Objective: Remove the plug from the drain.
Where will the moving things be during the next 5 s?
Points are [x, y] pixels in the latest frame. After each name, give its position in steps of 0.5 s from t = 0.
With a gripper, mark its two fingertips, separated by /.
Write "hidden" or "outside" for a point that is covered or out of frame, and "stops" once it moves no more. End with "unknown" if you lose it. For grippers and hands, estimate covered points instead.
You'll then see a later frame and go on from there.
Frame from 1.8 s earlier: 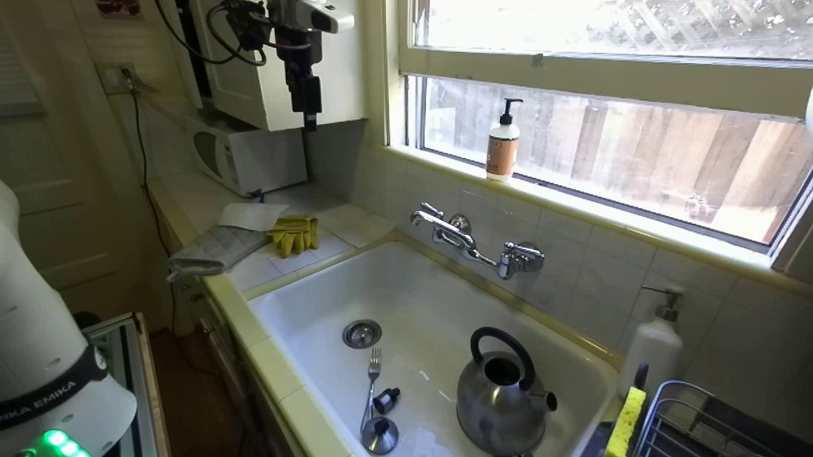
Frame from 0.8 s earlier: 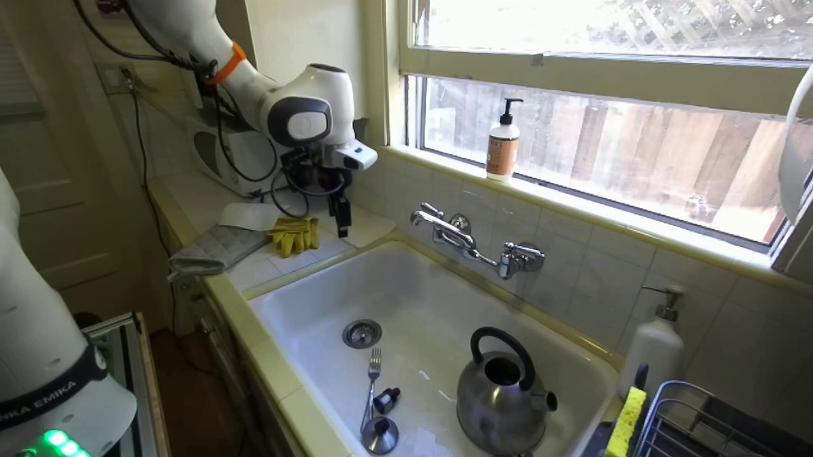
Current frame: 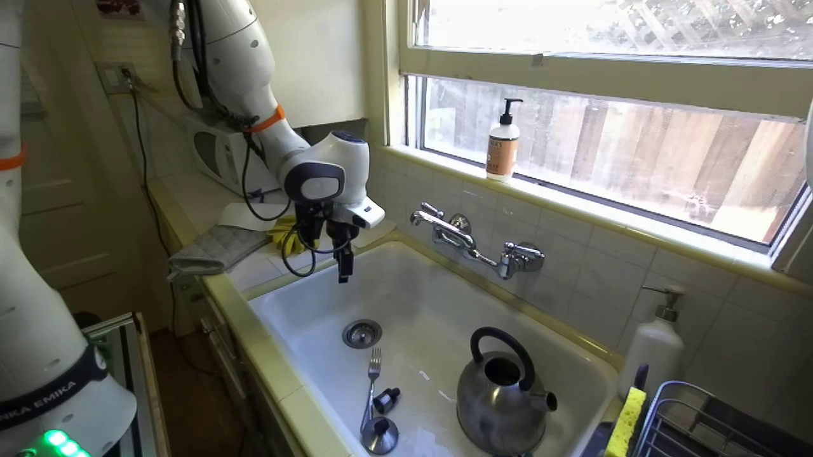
gripper: [343, 281]/[337, 259] [342, 298]/[334, 277] [354, 321]/[346, 299] [358, 329]/[350, 305] [357, 329]/[348, 306] [363, 330]/[356, 312] [364, 325]/[361, 319] [363, 323]/[363, 323] [368, 320]/[366, 316] [367, 324]/[357, 309] [371, 330]/[354, 311]

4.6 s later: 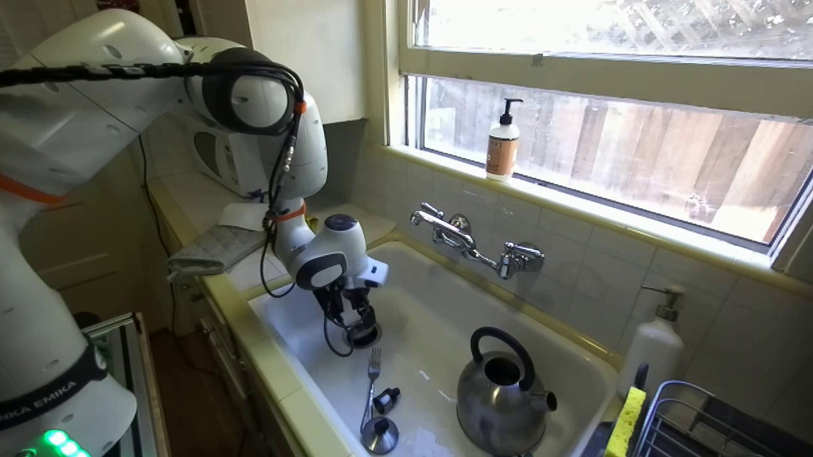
round metal drain plug: [362, 334] [362, 334] [362, 334] [362, 334] [364, 331] [372, 325] [381, 321] [394, 320] [398, 326] [394, 335] [393, 335]
gripper: [368, 326]/[356, 308] [371, 332]/[353, 313] [368, 336]/[358, 326] [369, 335]/[367, 333] [374, 325]/[373, 324] [379, 337]/[379, 335] [380, 331]/[380, 329] [397, 331]/[397, 330] [400, 340]/[400, 335] [399, 351]/[401, 328] [395, 352]/[397, 321]

